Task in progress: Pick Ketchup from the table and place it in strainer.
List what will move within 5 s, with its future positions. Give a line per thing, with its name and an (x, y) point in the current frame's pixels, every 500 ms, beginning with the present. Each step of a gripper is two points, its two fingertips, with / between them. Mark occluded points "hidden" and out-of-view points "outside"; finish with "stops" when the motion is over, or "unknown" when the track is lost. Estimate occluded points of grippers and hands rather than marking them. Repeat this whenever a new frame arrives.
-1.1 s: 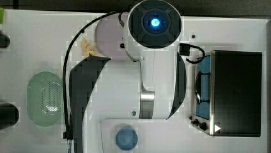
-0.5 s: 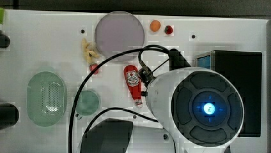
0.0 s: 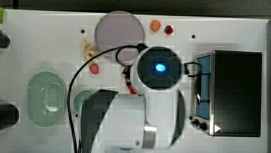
red ketchup bottle: (133, 84) hidden hidden (133, 84) (134, 84) (135, 84) (136, 83) (133, 80) (113, 80) (75, 88) (49, 91)
gripper: (156, 90)/(133, 77) (147, 89)/(125, 88) (149, 80)/(129, 83) (145, 86)/(128, 90) (144, 86)/(127, 89) (142, 85)/(130, 87) (146, 86)/(132, 88) (151, 81)/(135, 84) (124, 81)/(106, 83) (75, 92)/(59, 93) (51, 97)/(35, 98)

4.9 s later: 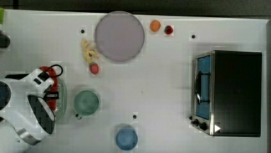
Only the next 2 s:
red ketchup bottle: (49, 91) (48, 93) (48, 95) (49, 96) (50, 97)
gripper: (54, 96)/(38, 97) (46, 97)/(31, 96) (54, 100)/(33, 98) (51, 96)/(29, 93) (64, 83)/(39, 75)

